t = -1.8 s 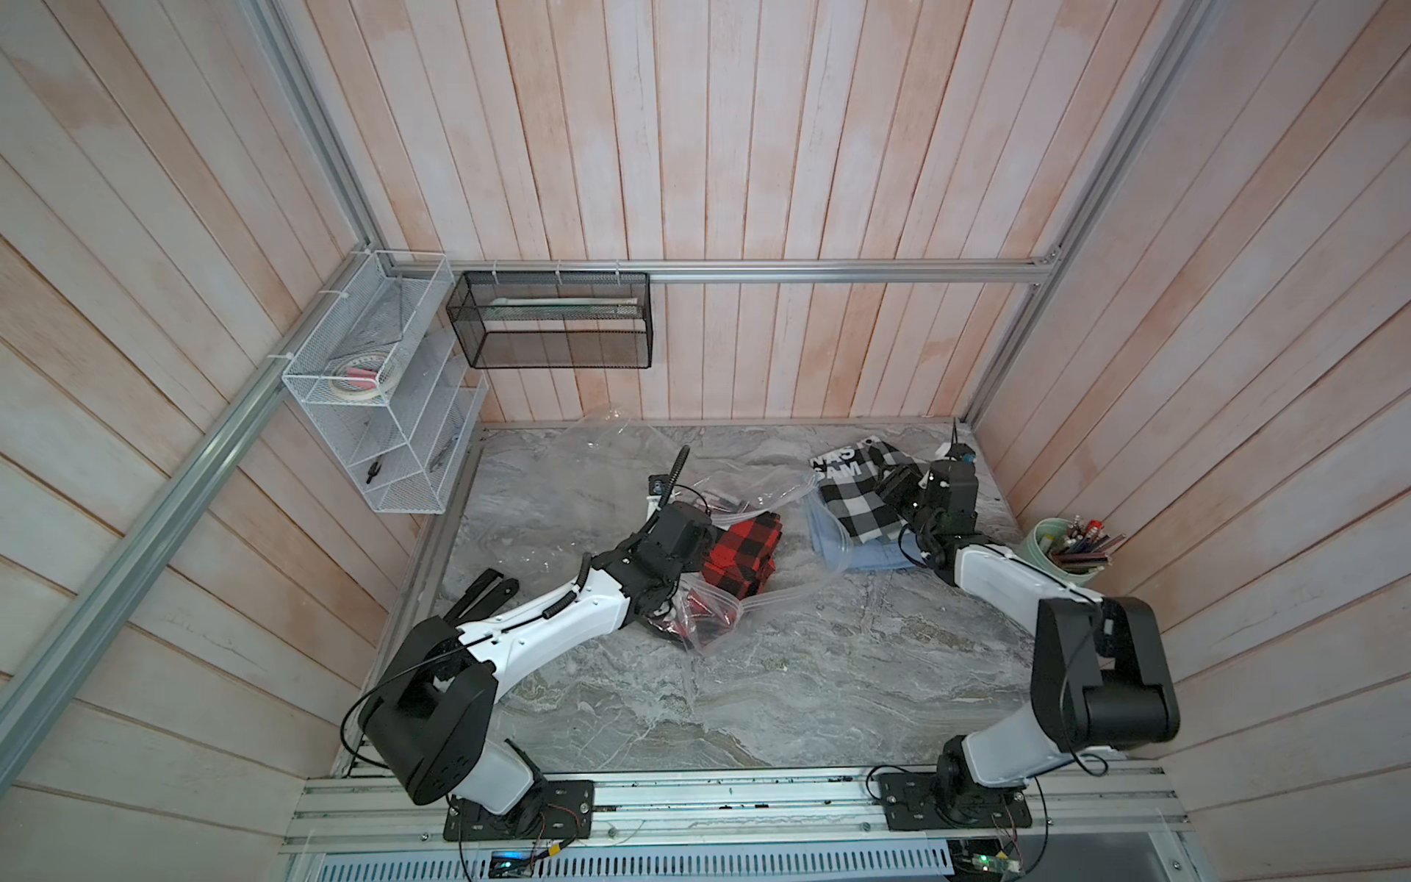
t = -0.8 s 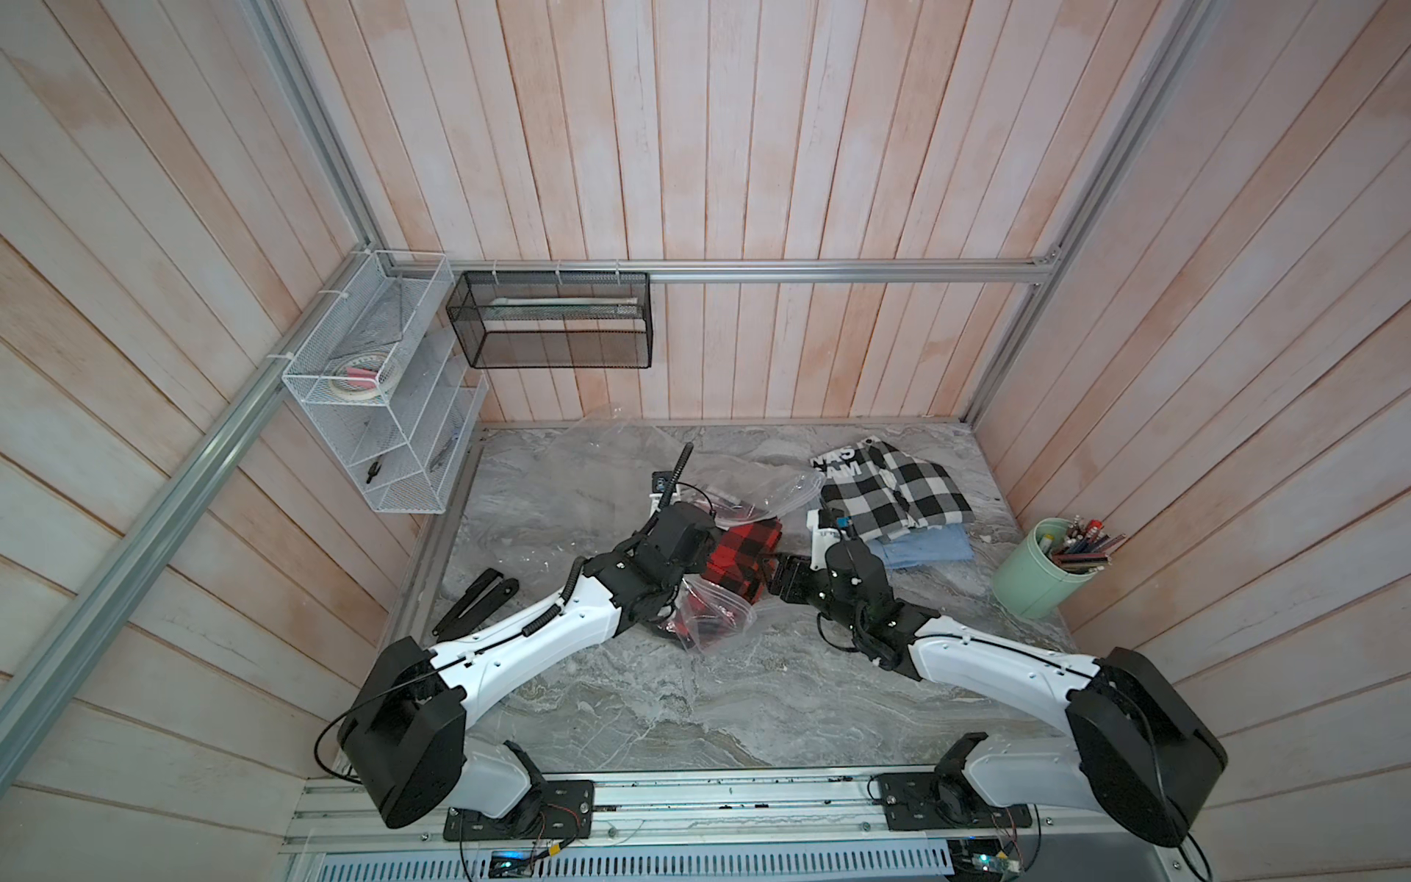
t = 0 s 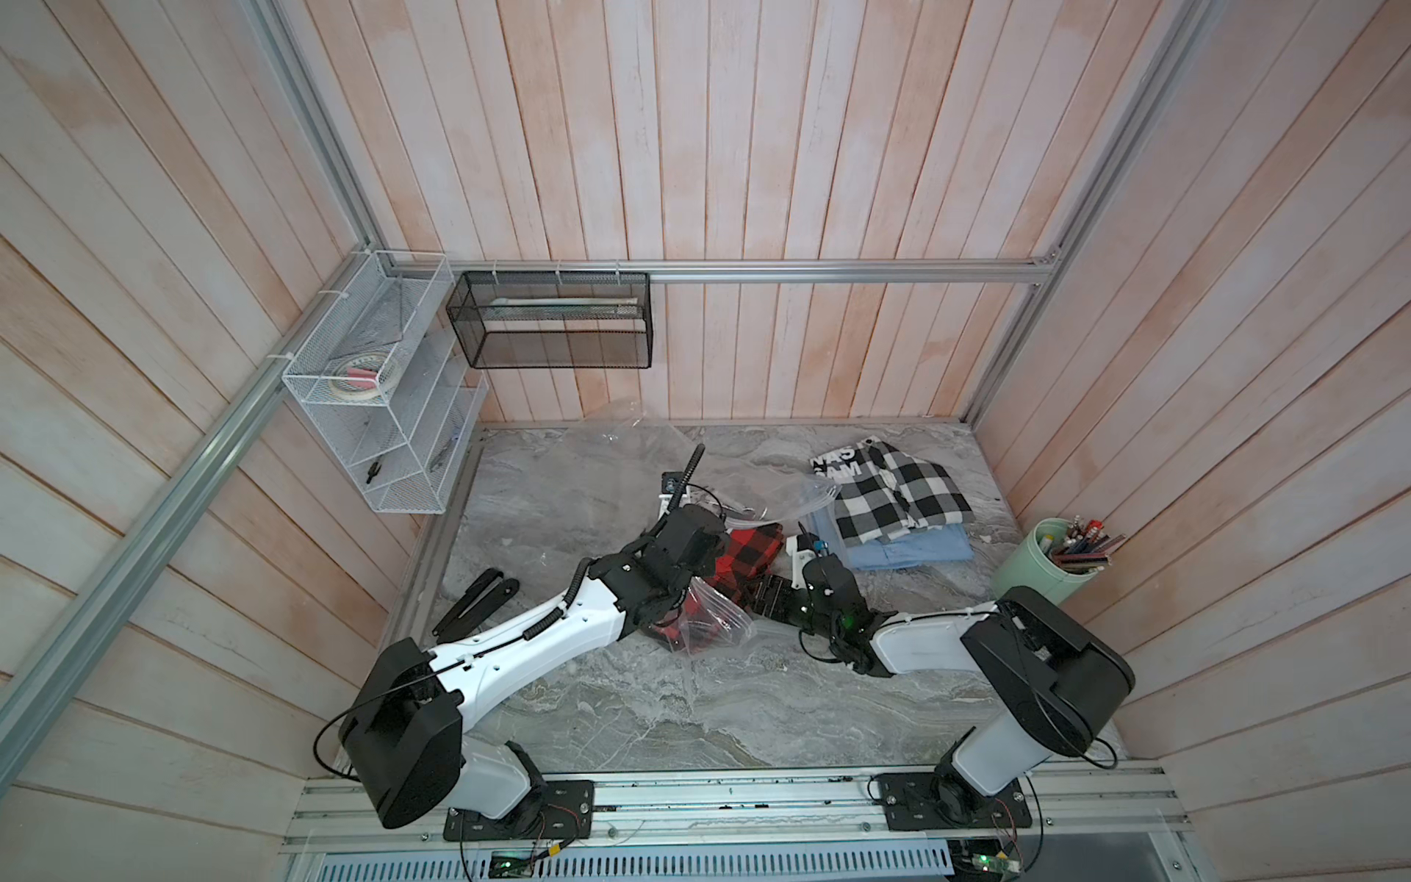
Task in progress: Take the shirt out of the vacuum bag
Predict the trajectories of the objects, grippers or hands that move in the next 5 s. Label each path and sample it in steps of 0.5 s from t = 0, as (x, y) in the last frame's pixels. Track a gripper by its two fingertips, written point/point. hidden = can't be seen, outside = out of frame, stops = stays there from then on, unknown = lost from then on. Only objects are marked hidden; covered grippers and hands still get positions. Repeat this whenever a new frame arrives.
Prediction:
red plaid shirt with white lettering: (717, 576) (714, 576) (714, 576) (705, 567) (705, 567) (718, 579) (745, 570) (776, 553) (830, 500) (878, 452) (895, 419)
robot's left gripper: (688, 530)/(689, 530) (690, 531)/(691, 531) (689, 533)/(690, 533) (690, 534)/(691, 534) (691, 534)/(692, 534) (692, 537)/(694, 537) (694, 539)/(695, 538) (692, 542)/(693, 542) (684, 549)/(685, 549) (678, 557)/(679, 557) (670, 563)/(671, 563)
robot's right gripper: (740, 584)/(764, 591) (734, 566)/(757, 574) (732, 569)/(752, 576) (722, 554)/(735, 559) (724, 545)/(725, 546) (737, 561)/(738, 561) (761, 568)/(762, 568) (799, 502)/(800, 502) (866, 426)/(867, 426) (918, 376)/(919, 377) (917, 367)/(918, 368)

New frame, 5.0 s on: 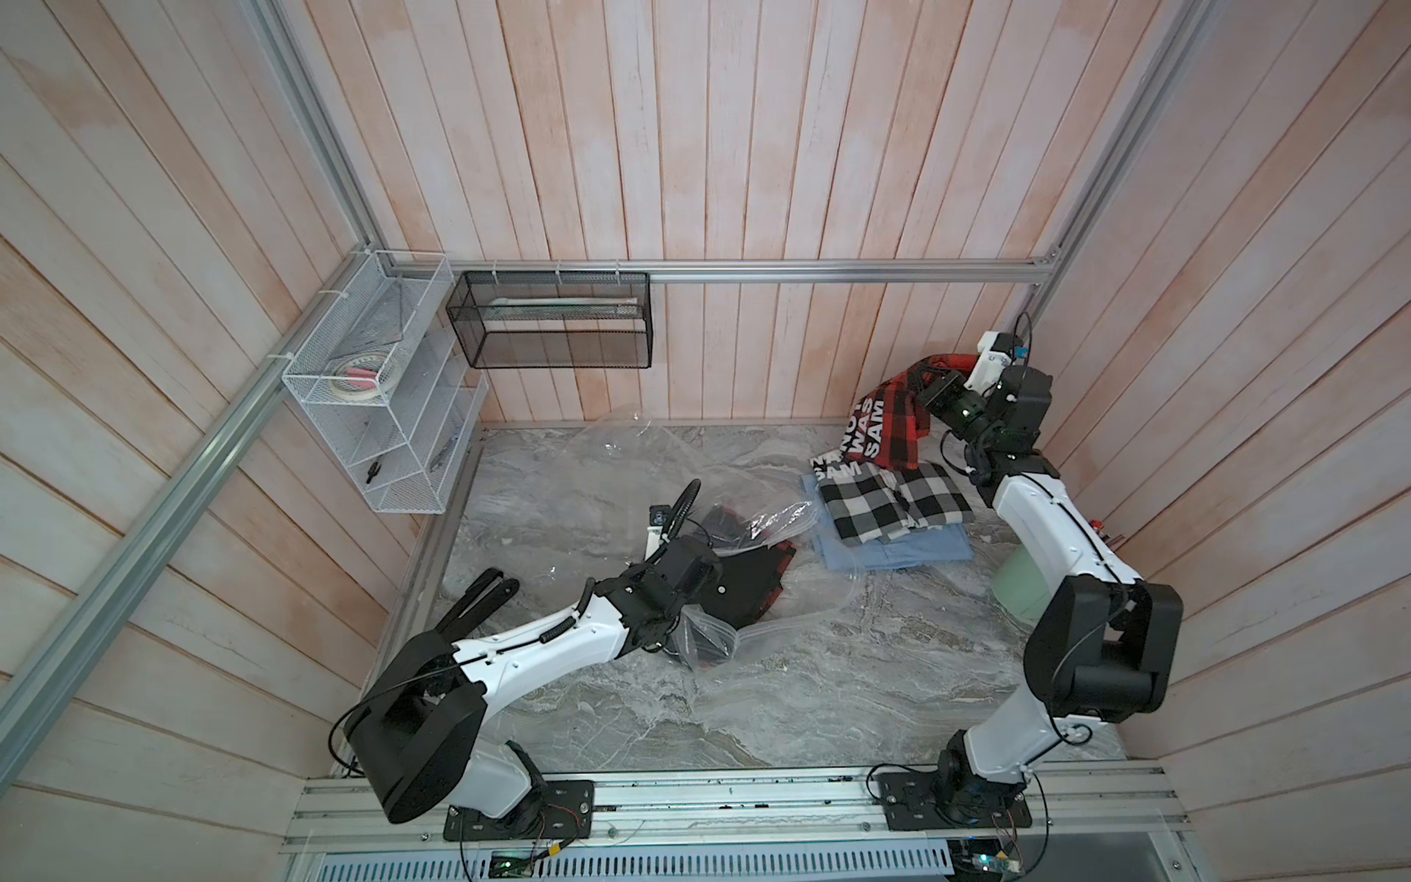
red plaid shirt with white lettering: (895, 419) (886, 447) (878, 474) (891, 485) (895, 487) (891, 486) stops
robot's right gripper: (917, 367)/(918, 368) (909, 372)/(910, 373) (904, 483)/(905, 484) (938, 478)/(939, 479) (933, 482)/(958, 507) (909, 499)/(937, 521) (892, 494)/(923, 512) (905, 499)/(905, 499) (906, 494)/(906, 495) (901, 475)/(901, 476) (891, 517)/(891, 517)

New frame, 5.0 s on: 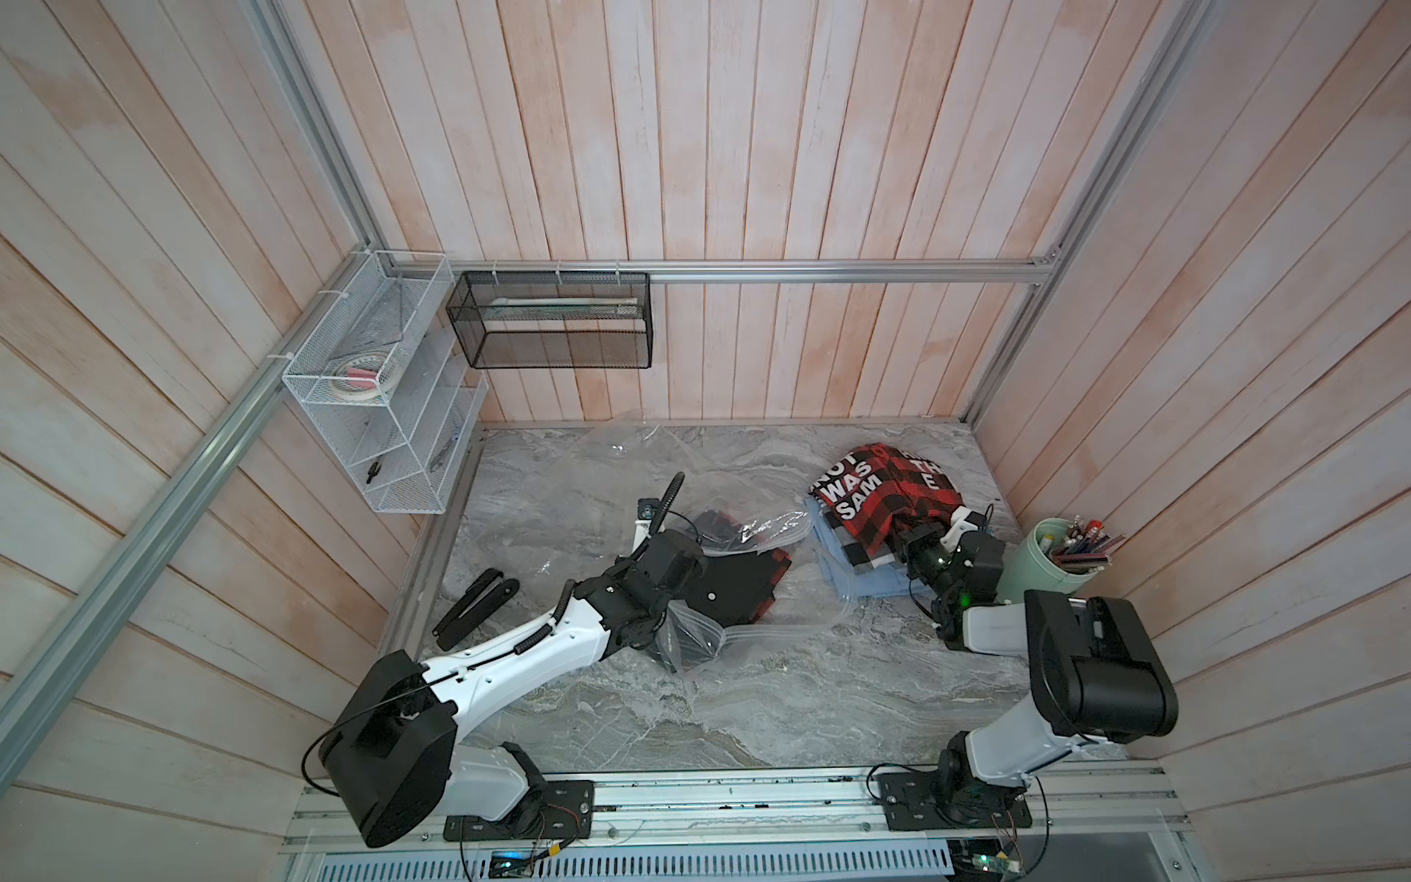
black shirt: (719, 598) (717, 598) (713, 596) (710, 595) (708, 595) (707, 595) (705, 595) (705, 588) (698, 582) (686, 578) (680, 574)
red and black checked shirt: (723, 600) (721, 600) (719, 599) (717, 598) (715, 598) (714, 598) (712, 598) (712, 590) (707, 586) (699, 583) (694, 581)
robot's left gripper: (657, 554)/(658, 554) (655, 553)/(656, 553) (659, 543)/(660, 543) (663, 540)/(664, 540) (665, 542)/(666, 542) (675, 540)/(676, 540) (682, 531)/(683, 531) (687, 524)/(688, 524) (701, 530)/(702, 530) (712, 544)/(713, 545) (723, 558)/(724, 559)
robot's right gripper: (891, 516)/(891, 517) (893, 540)/(896, 550) (919, 528)/(929, 545) (915, 457)/(925, 474) (879, 483)/(890, 500) (860, 455)/(882, 468) (762, 513)/(805, 514) (734, 572)/(773, 564) (732, 605)/(767, 611) (727, 601)/(754, 610) (723, 580)/(746, 592)

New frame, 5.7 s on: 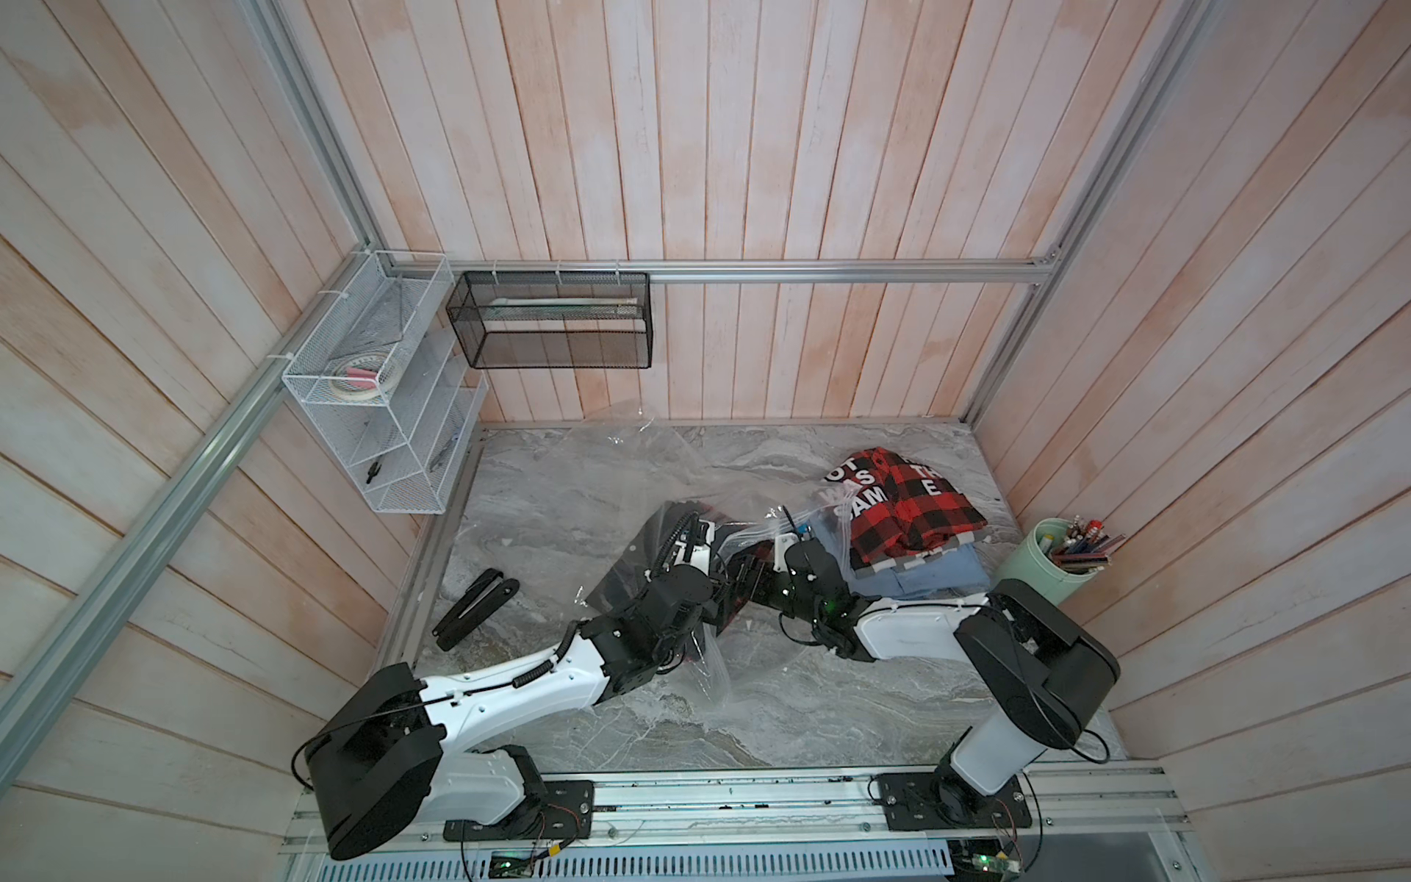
black shirt: (672, 569) (670, 569) (670, 569) (668, 569) (672, 574) (683, 598) (696, 616) (703, 625) (706, 627) (712, 627) (722, 622)
red and black checked shirt: (688, 578) (686, 578) (686, 578) (684, 578) (688, 582) (699, 603) (707, 620) (710, 629) (712, 632) (716, 633) (724, 633)
robot's right gripper: (720, 566)/(744, 574) (719, 583)/(739, 590) (715, 574)/(731, 579) (715, 570)/(716, 570) (712, 566)/(713, 567) (726, 600)/(727, 601) (728, 621)/(729, 621) (729, 641)/(730, 640) (723, 661)/(724, 660) (725, 674)/(726, 673) (736, 658)/(737, 657)

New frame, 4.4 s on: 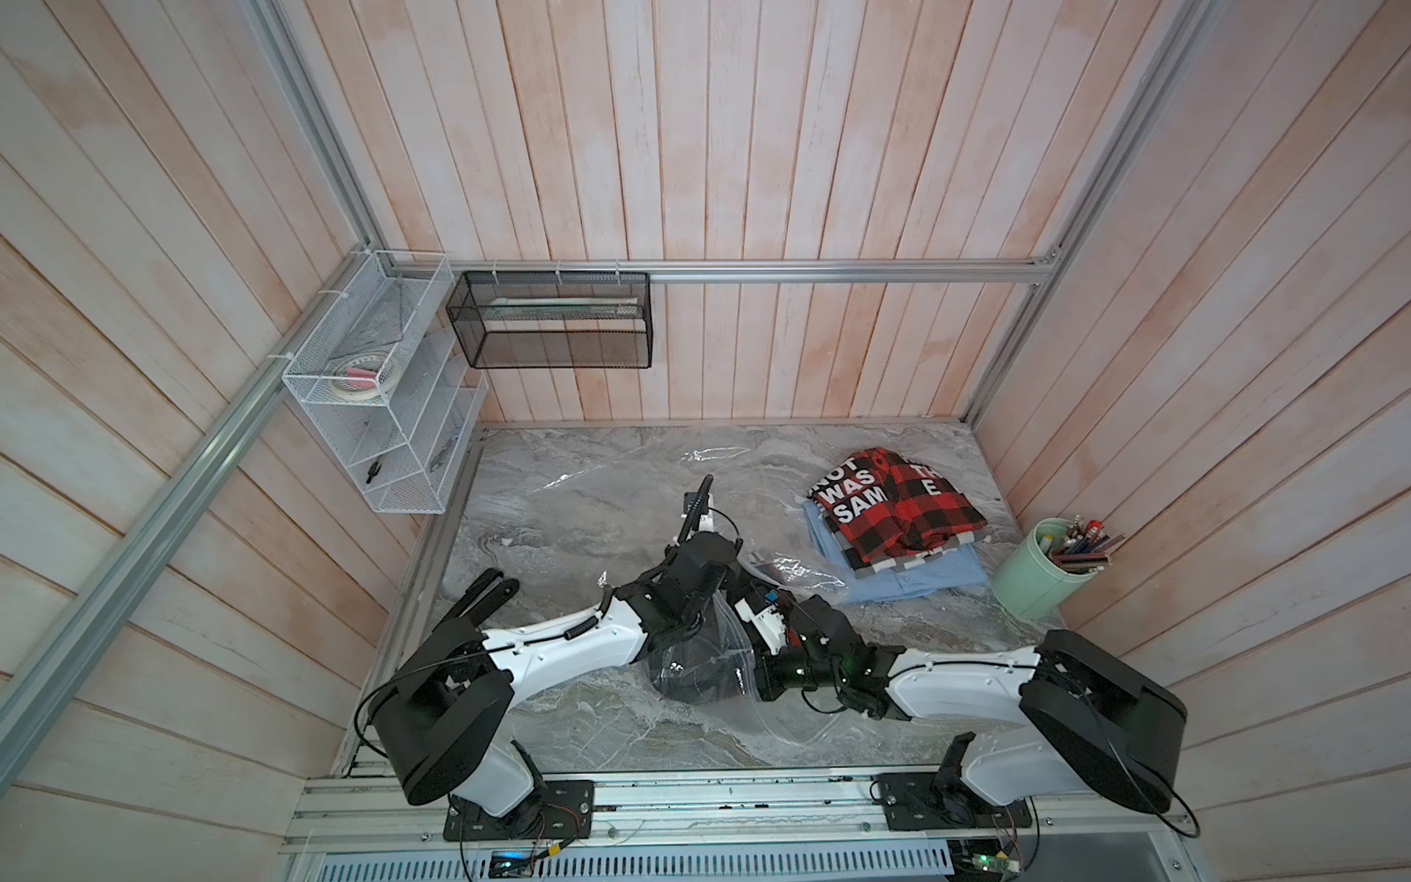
clear plastic vacuum bag: (705, 593) (710, 590) (715, 581) (708, 562) (695, 561) stops
black shirt: (710, 628) (720, 623) (731, 606) (729, 573) (726, 546) (754, 493) (826, 438) (876, 414) (891, 421) (893, 426) (889, 468)
red and black checked shirt: (714, 633) (723, 633) (731, 623) (718, 596) (705, 586) stops
robot's left gripper: (715, 536)/(716, 536) (716, 537)/(717, 537) (710, 532)/(711, 532) (673, 515)/(674, 515) (647, 523)/(648, 523) (644, 531)/(645, 531) (644, 535)/(646, 534) stops
robot's right gripper: (722, 672)/(723, 672) (735, 666)/(737, 665) (752, 598)/(753, 597) (740, 554)/(741, 553) (734, 500)/(735, 499) (782, 423)/(783, 422) (853, 382)/(854, 382) (915, 356)/(916, 357) (908, 380)/(909, 380) (913, 387)/(914, 387) (925, 460)/(926, 461)

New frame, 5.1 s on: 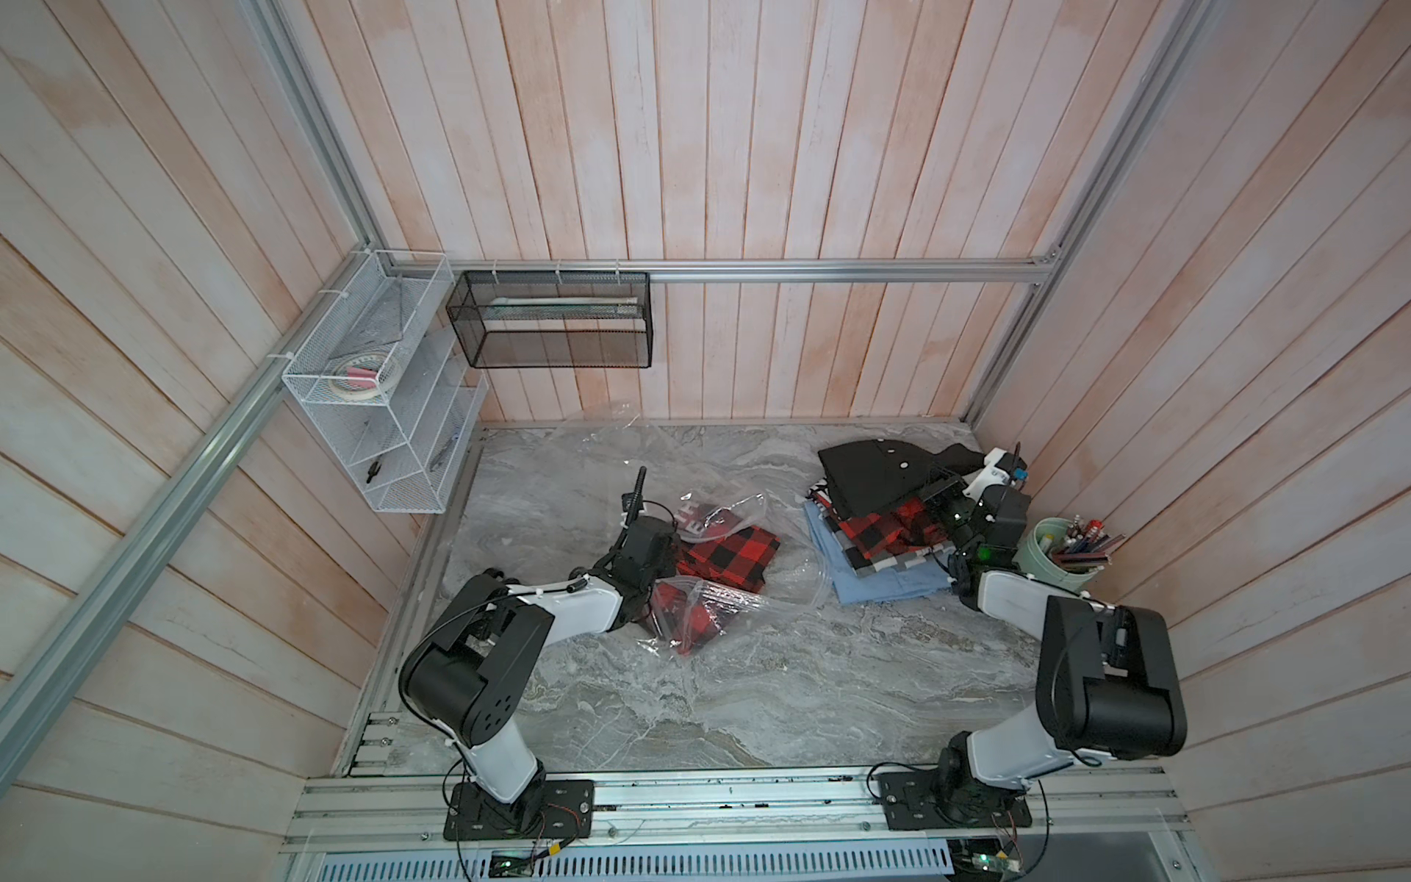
robot's left gripper: (651, 543)/(652, 542) (651, 543)/(652, 543) (664, 541)/(664, 541) (673, 529)/(674, 529) stops
robot's right gripper: (931, 466)/(931, 467) (931, 510)/(932, 511) (931, 509)/(946, 527) (804, 511)/(828, 518) (751, 572)/(776, 577) (733, 598)/(759, 607) (705, 595)/(727, 607) (706, 583)/(719, 589) (707, 562)/(709, 563) (712, 558)/(715, 558) (712, 602)/(715, 602)

